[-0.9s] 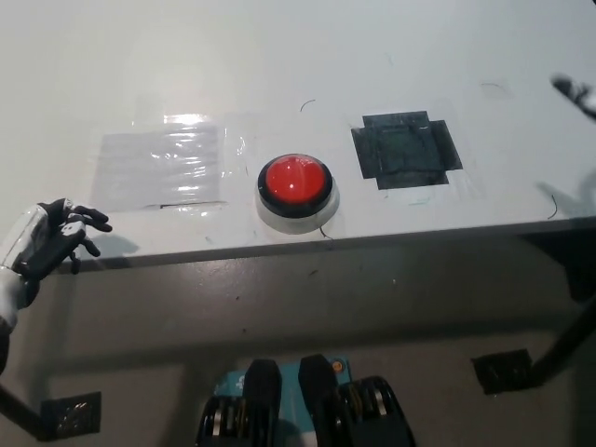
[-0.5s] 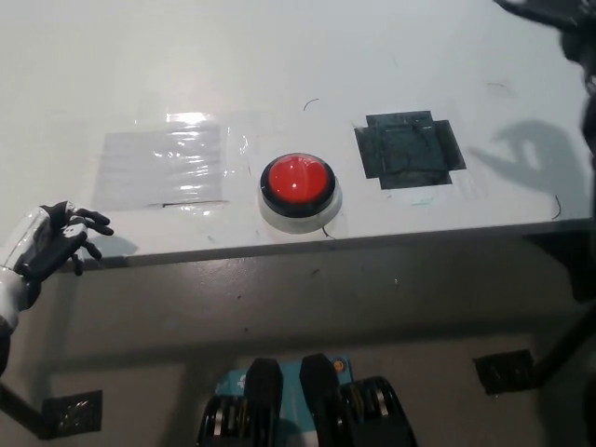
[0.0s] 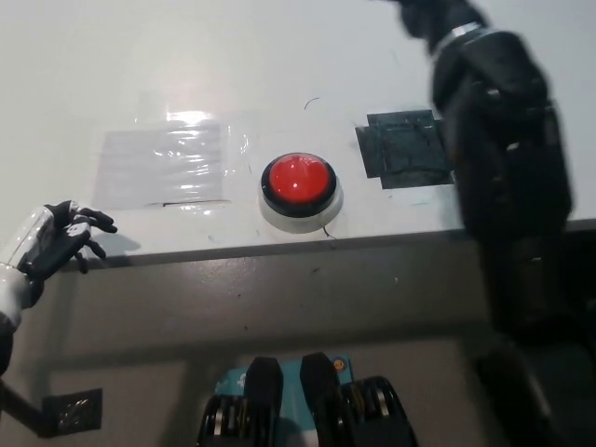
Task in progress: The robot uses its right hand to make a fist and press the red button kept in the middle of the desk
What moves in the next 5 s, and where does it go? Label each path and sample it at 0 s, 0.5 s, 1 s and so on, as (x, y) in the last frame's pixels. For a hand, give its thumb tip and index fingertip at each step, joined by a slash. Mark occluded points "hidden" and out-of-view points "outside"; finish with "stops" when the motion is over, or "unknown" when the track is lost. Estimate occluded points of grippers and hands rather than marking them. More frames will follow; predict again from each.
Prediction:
left robot hand: (87, 229)/(113, 222) (93, 214)/(120, 208) (96, 210)/(122, 205) (98, 198)/(124, 194) (99, 190)/(126, 186) (100, 190)/(128, 186) (97, 209)/(124, 205) (95, 212)/(122, 208) (92, 220)/(118, 214) stops
right robot hand: (326, 0)/(363, 0) (203, 46)/(236, 13) (231, 122)/(260, 97) (252, 141)/(278, 115) (266, 154)/(290, 127) (268, 156)/(294, 133) (269, 91)/(294, 62) (341, 26)/(360, 3) (513, 57)/(549, 22) (583, 143)/(594, 113) (591, 187)/(594, 163)

